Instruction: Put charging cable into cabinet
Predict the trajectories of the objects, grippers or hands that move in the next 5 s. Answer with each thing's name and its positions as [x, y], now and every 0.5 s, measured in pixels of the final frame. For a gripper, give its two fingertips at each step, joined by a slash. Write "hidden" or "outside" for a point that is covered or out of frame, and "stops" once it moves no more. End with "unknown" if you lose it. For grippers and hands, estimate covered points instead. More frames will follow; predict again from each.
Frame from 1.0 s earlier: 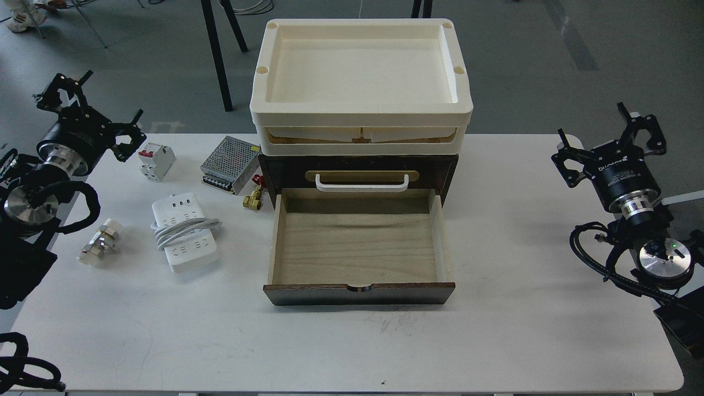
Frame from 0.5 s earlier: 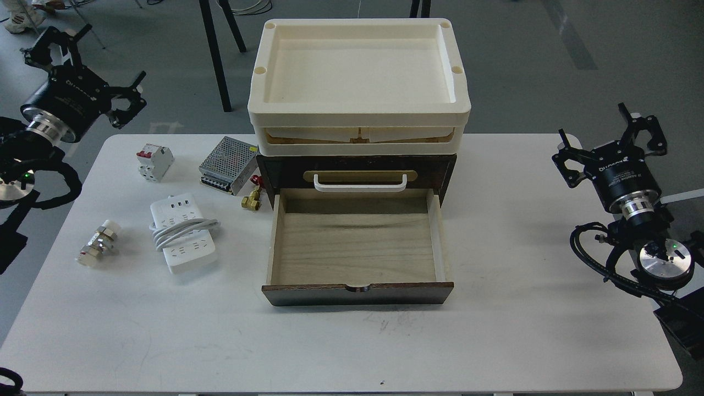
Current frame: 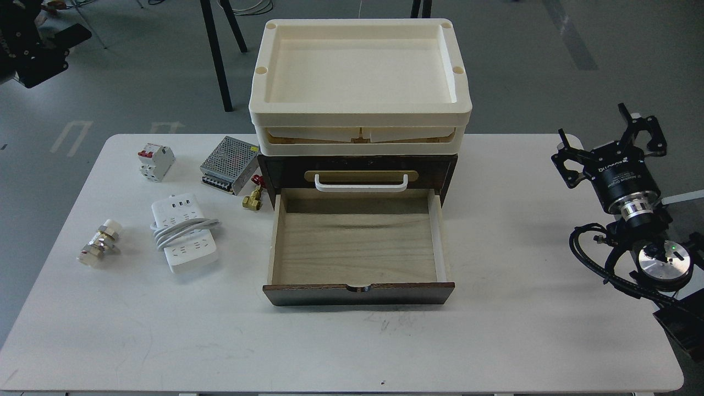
white power strip with coiled cable: [185, 232] [185, 232] [185, 232] [185, 232] [184, 230] [180, 223] [155, 183] [231, 143] [366, 127] [451, 197] [395, 234]
robot's left gripper: outside/[93, 45] [195, 122]/[165, 122] [185, 216]/[157, 195] [193, 237]/[172, 221] [185, 233]/[173, 224] [184, 228]/[183, 226] [149, 184]/[149, 184] [150, 65]/[149, 64] [344, 72]/[344, 71] [450, 215]/[450, 213] [382, 225]/[381, 224]

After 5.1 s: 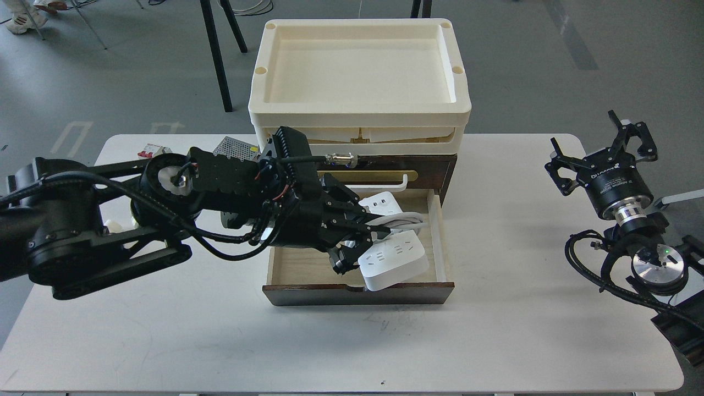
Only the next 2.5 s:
white power strip with coiled cable: [385, 240] [340, 235] [323, 230] [327, 244] stops
robot's left gripper: [378, 232]/[377, 231] [335, 228]/[334, 226] [315, 225]/[312, 219] [331, 258]/[311, 224] [347, 13]/[348, 53] outside

